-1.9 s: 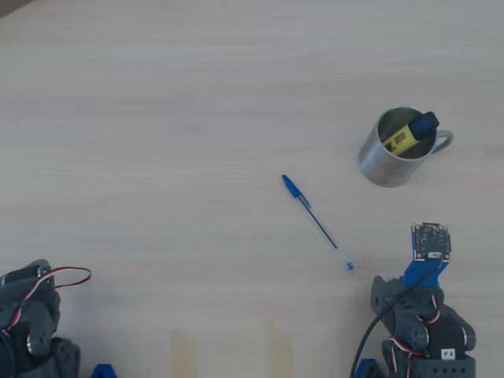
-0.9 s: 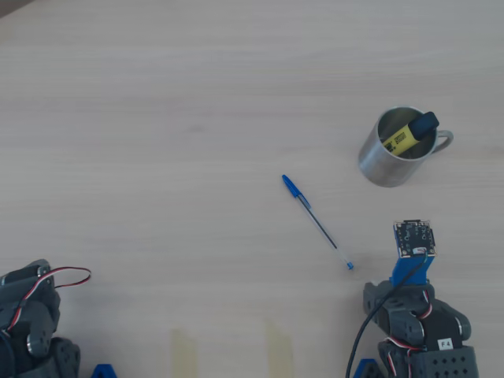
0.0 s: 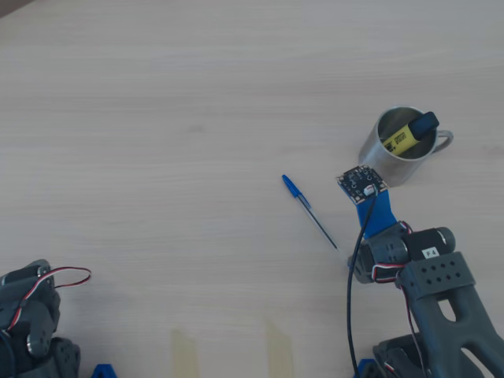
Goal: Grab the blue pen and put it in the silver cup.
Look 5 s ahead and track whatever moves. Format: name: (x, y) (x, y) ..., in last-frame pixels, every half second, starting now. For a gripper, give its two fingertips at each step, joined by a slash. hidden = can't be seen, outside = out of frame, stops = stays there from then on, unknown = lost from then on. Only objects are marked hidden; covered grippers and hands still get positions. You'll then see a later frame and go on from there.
blue ballpoint pen: (317, 222) (317, 222) (317, 222) (317, 222) (317, 222) (317, 222) (316, 223) (315, 225) (315, 229) (313, 231) (305, 208)
gripper: (357, 252)/(374, 258) (334, 230)/(350, 234) (310, 220)/(326, 222) (308, 225)/(325, 227) (308, 224)/(324, 226) (308, 224)/(321, 226) (310, 224)/(315, 224) (310, 223)/(313, 224) (310, 223)/(312, 224) (310, 227)/(312, 227) (300, 202)/(303, 202)

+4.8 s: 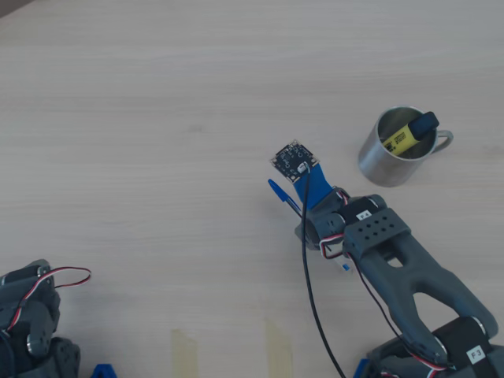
blue ballpoint pen: (309, 225) (298, 181) (293, 126) (310, 95) (348, 91) (380, 84) (399, 77) (426, 75) (446, 79) (445, 86) (446, 93)
gripper: (304, 217)/(306, 217) (293, 170)/(296, 171) (291, 110)/(293, 110) (309, 89)/(311, 89) (359, 88)/(360, 88) (386, 83)/(388, 84) (411, 76)/(412, 76) (432, 74)/(433, 74) (454, 80)/(455, 81) (446, 84)/(447, 85) (449, 90)/(450, 91)

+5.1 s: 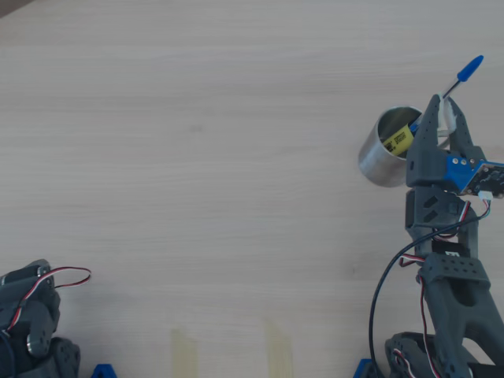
blue ballpoint pen: (446, 94) (440, 101) (439, 113) (433, 132) (428, 145) (427, 146) (427, 147) (427, 145) (426, 142) stops
gripper: (449, 91)/(450, 92) (444, 95)/(445, 96) (443, 109)/(444, 111) (441, 128)/(443, 130) (436, 139)/(437, 141) (435, 141)/(436, 143) (435, 141)/(436, 143) (435, 141)/(437, 143) (429, 139)/(442, 155) (424, 140)/(444, 163) (416, 132)/(438, 154)

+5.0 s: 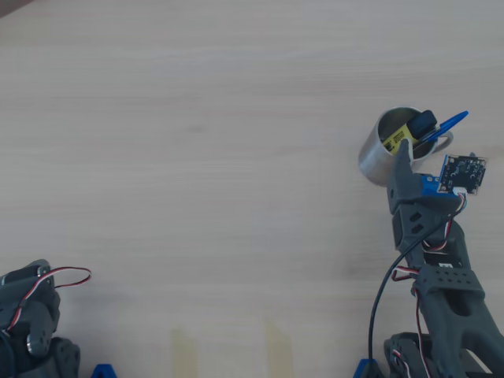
gripper: (416, 132)/(438, 154) (411, 119)/(433, 138) (401, 119)/(424, 136) (396, 130)/(418, 148) (393, 146)/(415, 164) (400, 160)/(419, 180) (405, 172)/(422, 192) (403, 188)/(420, 211) (394, 212)/(412, 238) (389, 235)/(408, 264) (385, 257)/(402, 282)

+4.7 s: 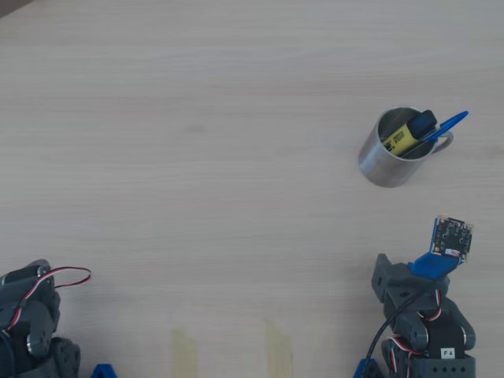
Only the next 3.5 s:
gripper: (387, 244)/(407, 274) (384, 264)/(400, 288) (384, 266)/(393, 278) (384, 267)/(387, 270) stops

